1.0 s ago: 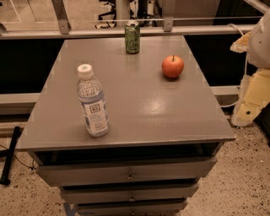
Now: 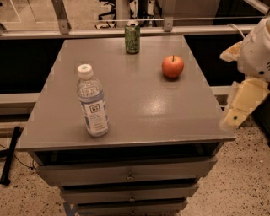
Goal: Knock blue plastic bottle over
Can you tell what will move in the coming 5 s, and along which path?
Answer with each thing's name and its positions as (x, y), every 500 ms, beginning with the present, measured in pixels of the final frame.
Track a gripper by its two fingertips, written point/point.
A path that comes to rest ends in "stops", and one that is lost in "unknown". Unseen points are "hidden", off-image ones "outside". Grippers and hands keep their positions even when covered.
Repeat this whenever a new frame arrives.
clear plastic water bottle: (93, 103) (93, 103) (93, 103) (93, 103) (93, 103) (93, 103) (93, 103) (94, 95) (97, 89) (100, 74) (105, 69)
robot gripper: (224, 127)/(221, 57) (181, 134)/(188, 67) (138, 142)/(154, 78) (131, 139)/(149, 76) (124, 139)/(144, 77) (105, 132)/(125, 79) (87, 126)/(107, 81) (86, 114)/(96, 86) (90, 108)/(99, 84) (96, 94)/(102, 71) (105, 88)/(108, 65)

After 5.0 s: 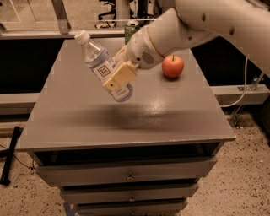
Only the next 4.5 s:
clear plastic water bottle: (105, 69) (110, 81) (115, 91) (113, 93) (110, 94) (103, 111) (97, 126) (97, 125) (97, 124) (100, 119)
robot gripper: (105, 88)/(108, 65) (111, 96)/(113, 74) (117, 104)/(119, 83) (115, 106)/(118, 84) (112, 106)/(116, 83) (107, 115)/(116, 82) (109, 120)/(120, 84) (114, 122)/(126, 86) (119, 124)/(132, 87) (137, 123)/(154, 88)

